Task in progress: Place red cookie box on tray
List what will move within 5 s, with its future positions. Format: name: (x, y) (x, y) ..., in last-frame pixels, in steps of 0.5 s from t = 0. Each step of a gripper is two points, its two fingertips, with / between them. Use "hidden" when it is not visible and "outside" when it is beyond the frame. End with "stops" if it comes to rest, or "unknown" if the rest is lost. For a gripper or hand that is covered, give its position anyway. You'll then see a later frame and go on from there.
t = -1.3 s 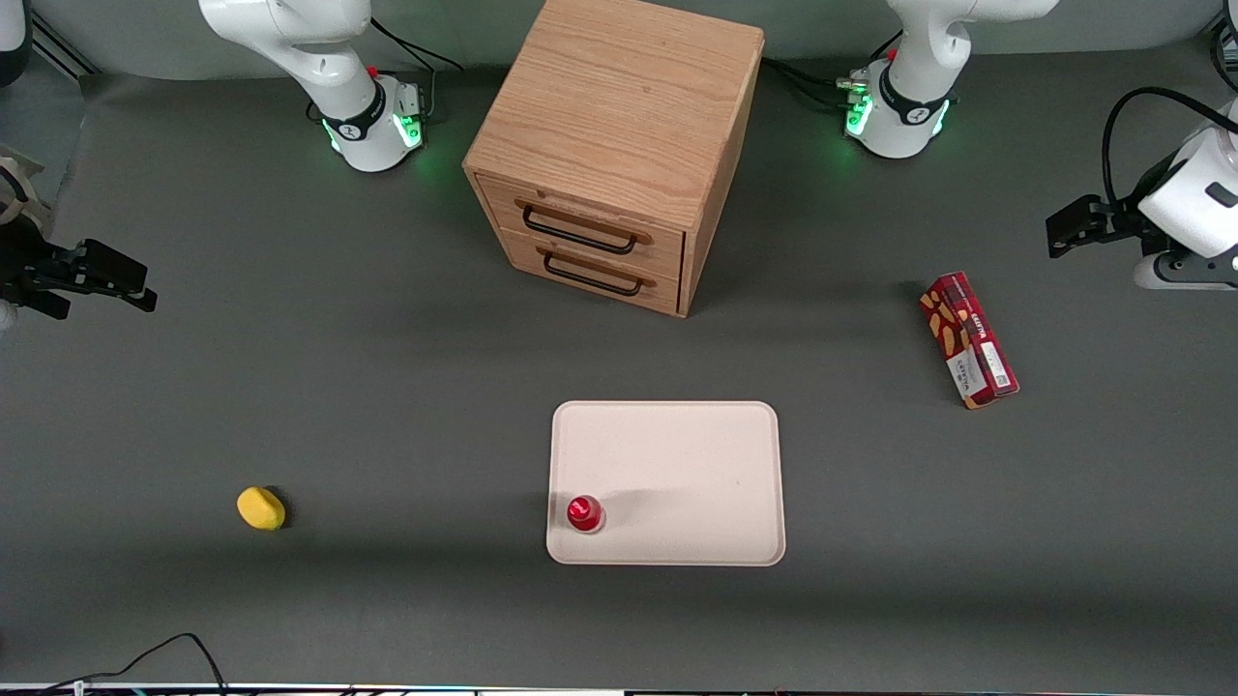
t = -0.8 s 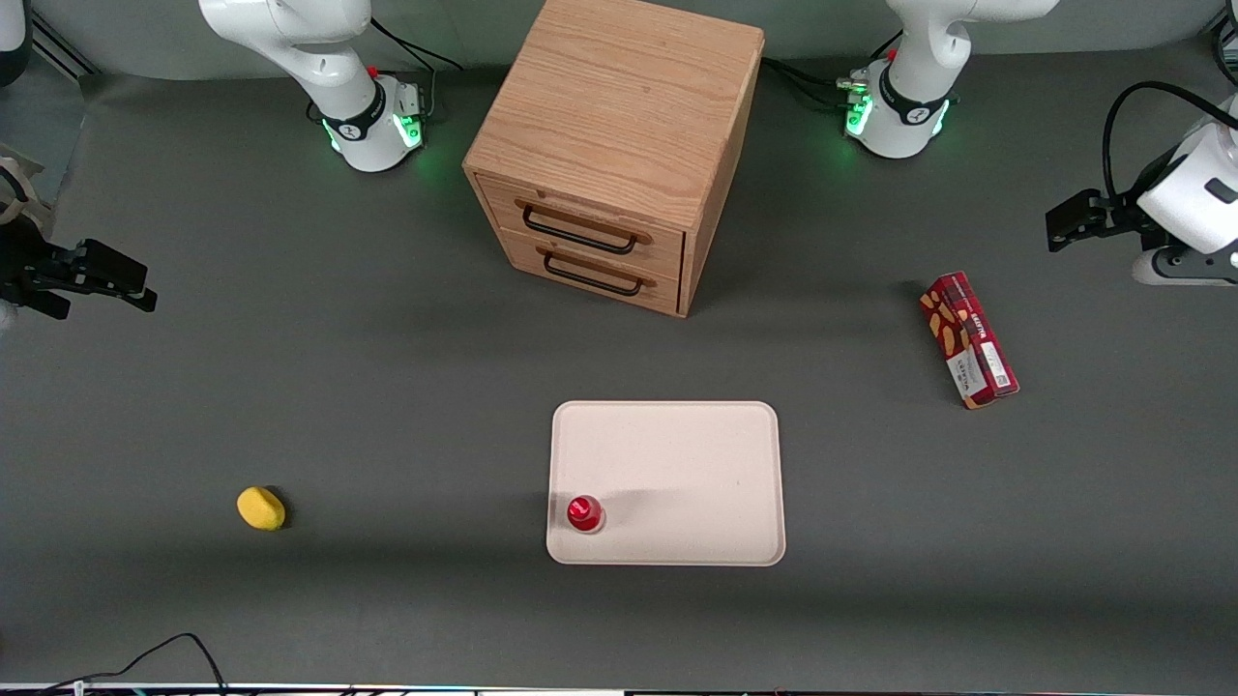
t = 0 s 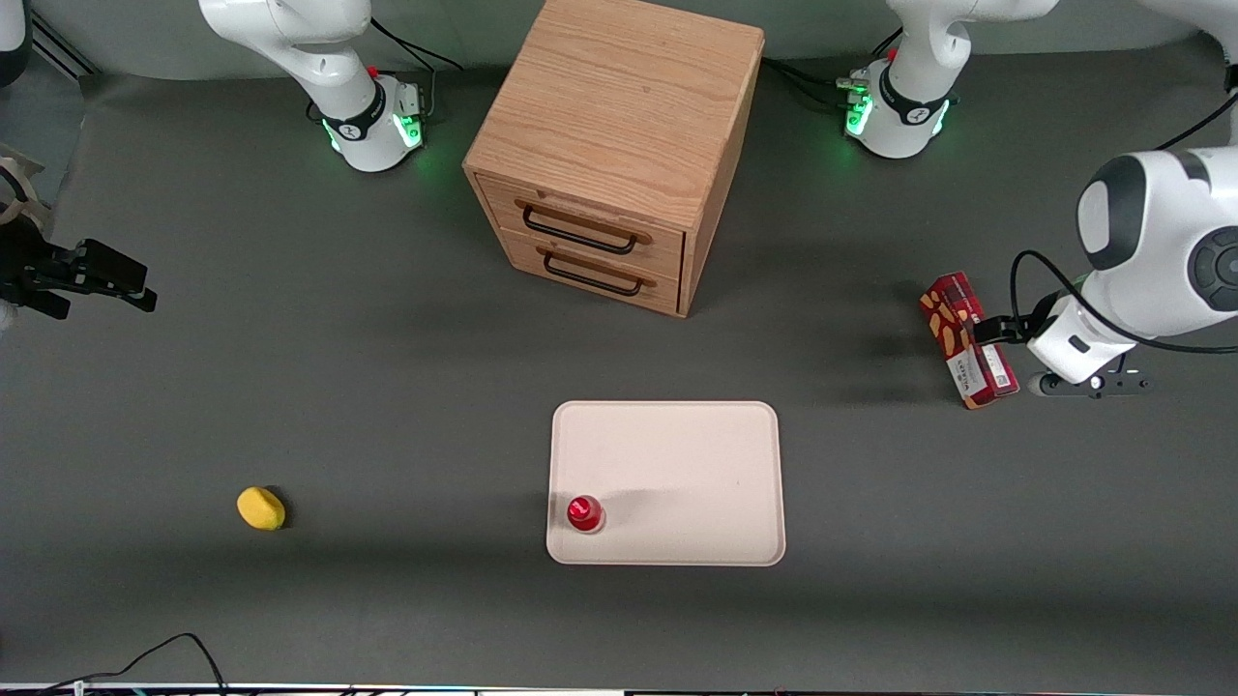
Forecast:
red cookie box: (969, 340) (969, 340) (968, 340) (966, 335) (998, 285) (1030, 235) (1030, 203) (822, 285) (721, 373) (712, 431) (722, 450)
gripper: (983, 339)/(1046, 337) (964, 346)/(1019, 342) (955, 357)/(1008, 352) (963, 362)/(981, 361) (969, 349)/(985, 349) (1055, 268)/(1076, 269) (1028, 228)/(1053, 229) (812, 306)/(834, 302) (724, 403)/(743, 398) (711, 458)/(727, 454) (731, 473)/(746, 469)

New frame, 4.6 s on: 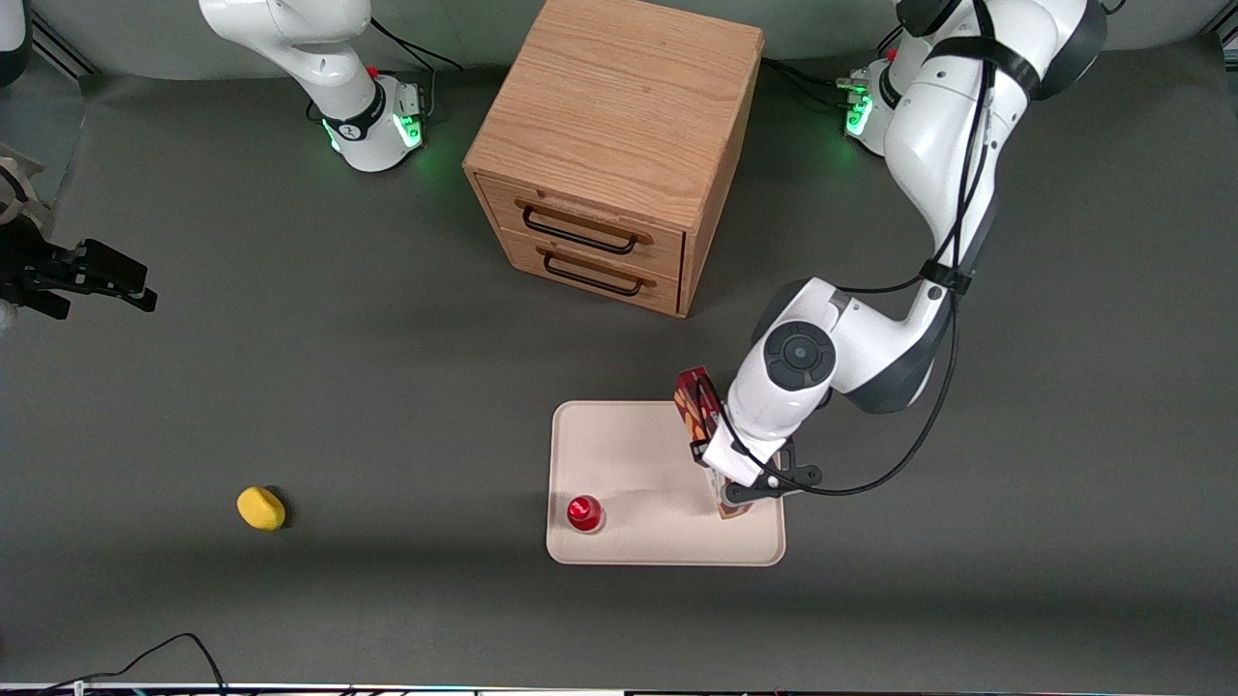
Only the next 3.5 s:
red cookie box: (714, 443) (724, 451) (728, 456) (732, 461) (736, 466) stops
gripper: (718, 464)/(734, 460) (732, 475)/(748, 471) (736, 479)/(750, 475) (740, 484)/(755, 480) (743, 492)/(759, 487) (737, 491)/(788, 475) (773, 420)/(835, 404) (930, 310)/(1008, 306)

